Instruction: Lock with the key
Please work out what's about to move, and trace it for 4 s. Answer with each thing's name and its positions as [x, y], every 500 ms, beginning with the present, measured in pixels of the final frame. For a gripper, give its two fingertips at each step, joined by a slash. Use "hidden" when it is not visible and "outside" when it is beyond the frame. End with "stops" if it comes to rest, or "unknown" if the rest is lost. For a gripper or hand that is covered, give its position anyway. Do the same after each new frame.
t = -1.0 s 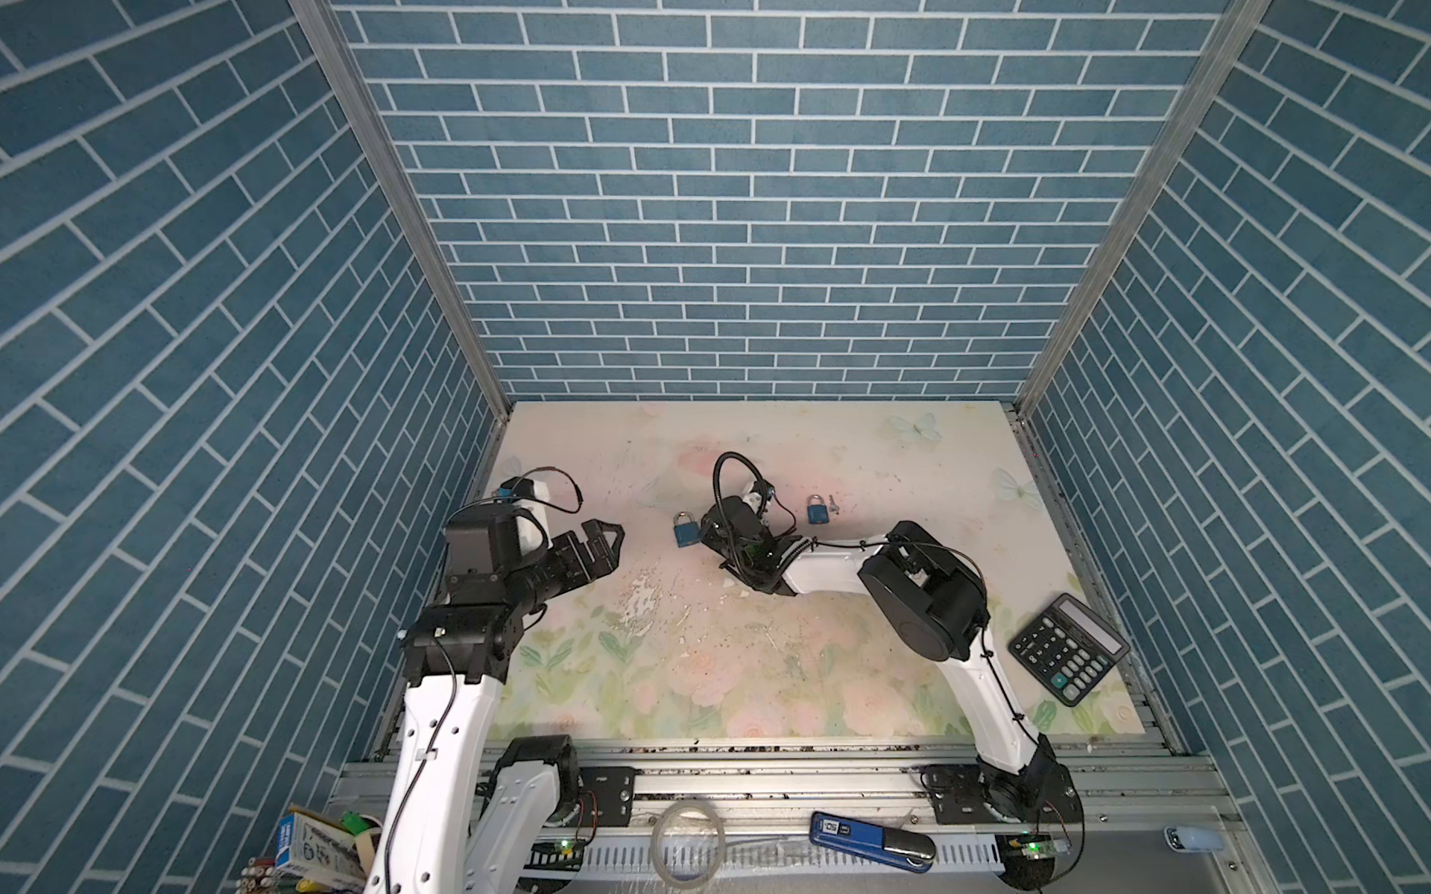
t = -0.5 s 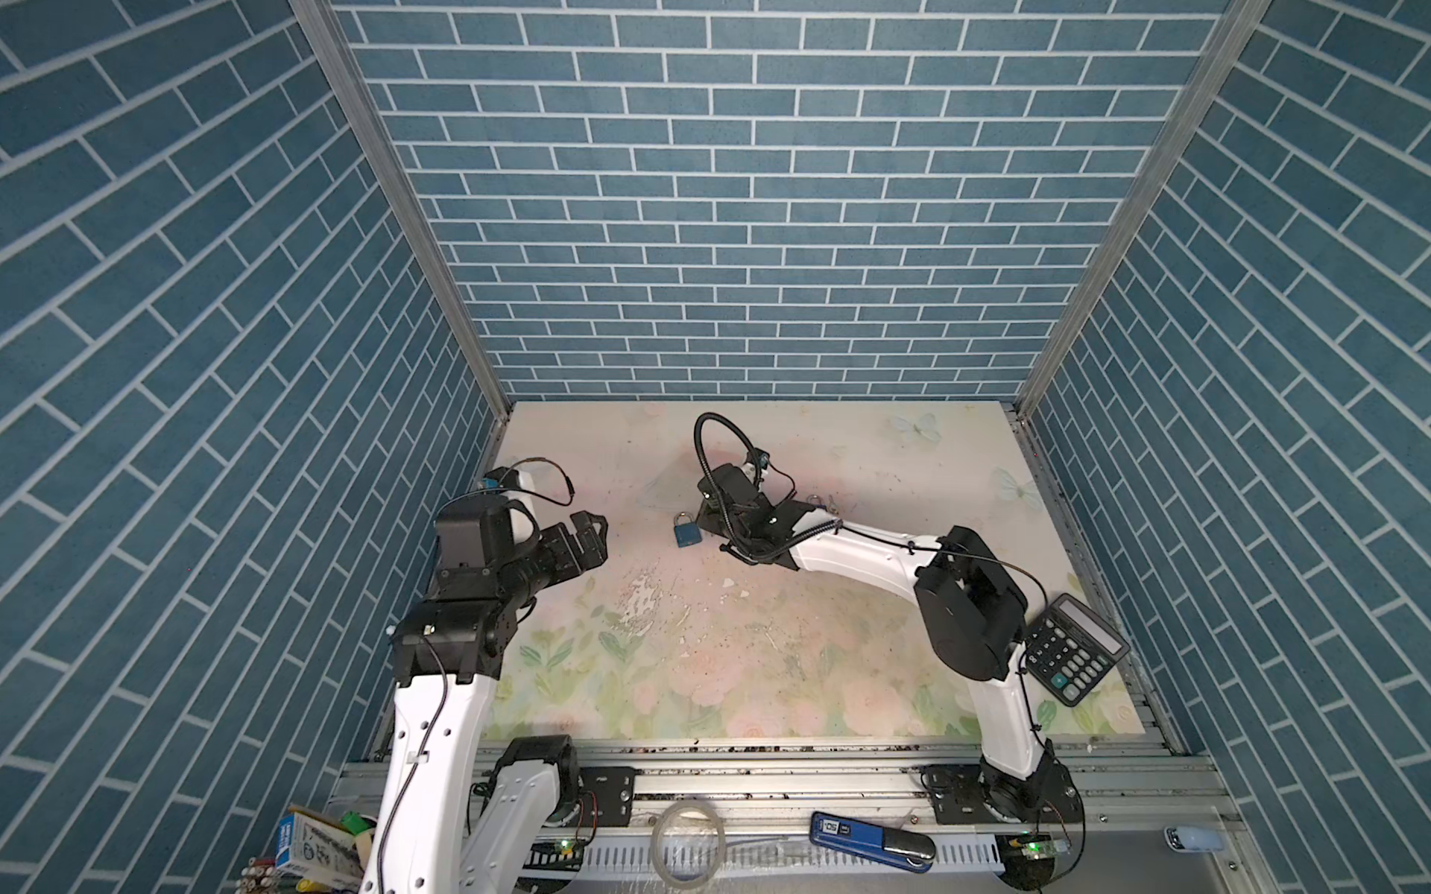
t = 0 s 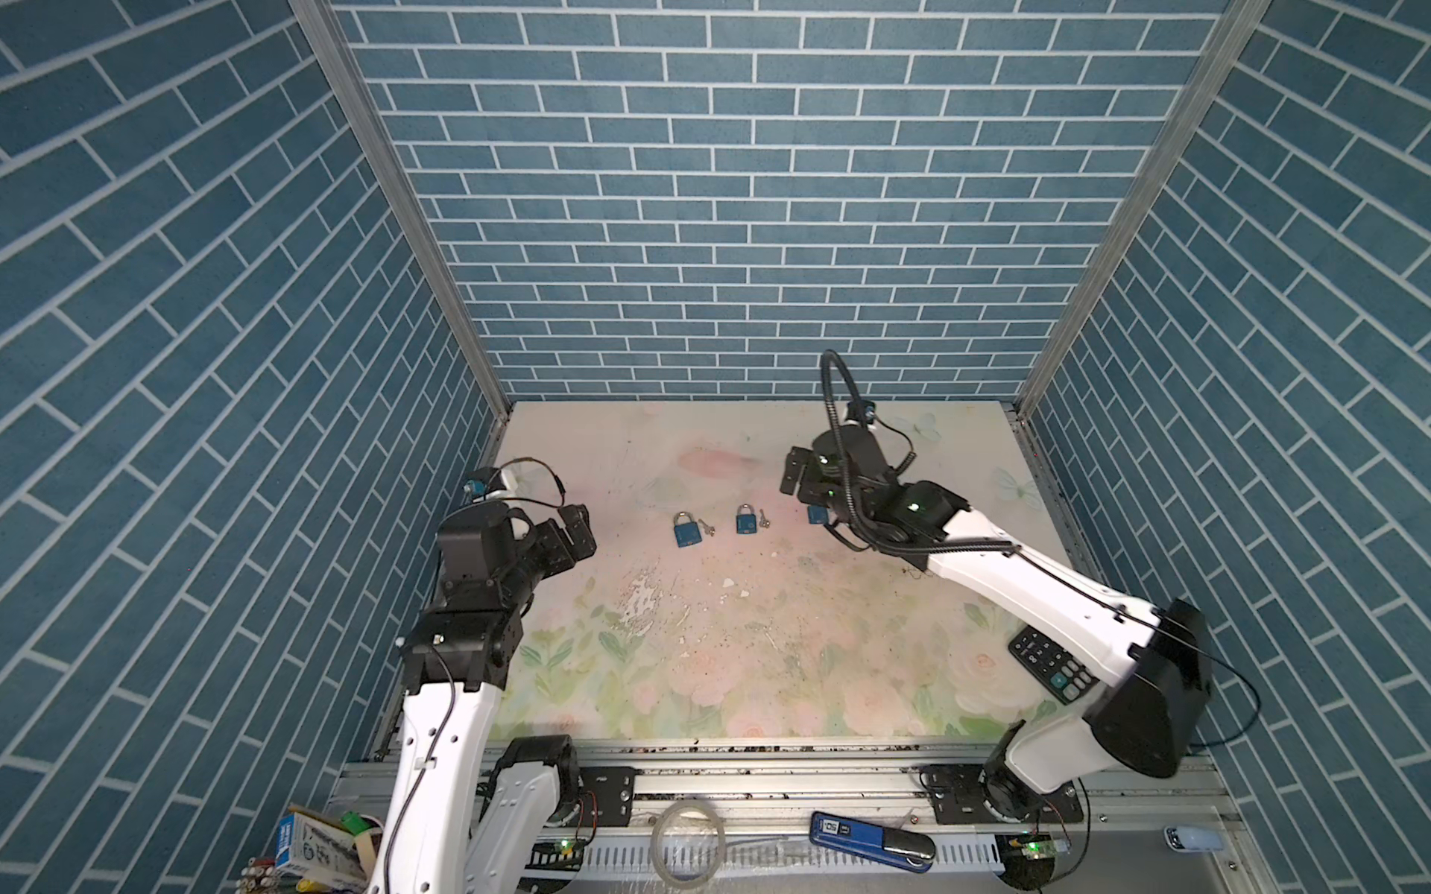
robot's left gripper: [525, 532]/[585, 509] [513, 533]/[572, 507] [513, 535]/[573, 512] [532, 536]/[593, 526] [541, 532]/[601, 528] [549, 532]/[607, 530] [554, 534]/[610, 532] [550, 528]/[606, 524] [547, 527]/[603, 522]
robot's right gripper: [788, 459]/[845, 470] [895, 506]/[958, 512] [930, 522]/[995, 524] [945, 526]/[1006, 531] stops

